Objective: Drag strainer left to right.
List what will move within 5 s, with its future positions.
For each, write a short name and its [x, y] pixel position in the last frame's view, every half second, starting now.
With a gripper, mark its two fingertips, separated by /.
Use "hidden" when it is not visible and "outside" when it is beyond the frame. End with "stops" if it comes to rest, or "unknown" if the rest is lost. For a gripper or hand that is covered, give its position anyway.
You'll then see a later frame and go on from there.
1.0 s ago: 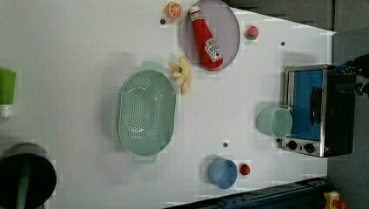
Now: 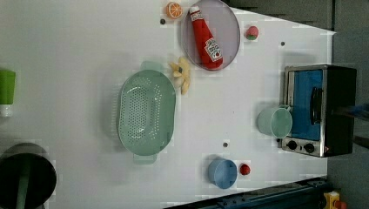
green oval strainer: [147, 113] [147, 113] [147, 113] [149, 113] [158, 114] [178, 115] [198, 110] [227, 114] [242, 111] [254, 112] [255, 113]
black robot gripper: [333, 111]/[350, 139] [203, 118]/[221, 145] [149, 118]/[160, 147] [153, 107]/[159, 135] [161, 102]/[165, 128] [179, 104]/[182, 130] [204, 95]/[205, 120] [228, 100]/[230, 124] [244, 99]/[244, 122] [255, 101]/[256, 123] [267, 96]/[275, 119]

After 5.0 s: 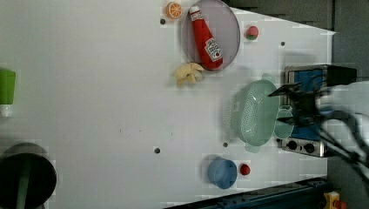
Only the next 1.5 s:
black robot gripper: [268, 96]/[276, 119] [344, 94]/[357, 120] [346, 100]/[360, 126] [348, 107]/[363, 131]

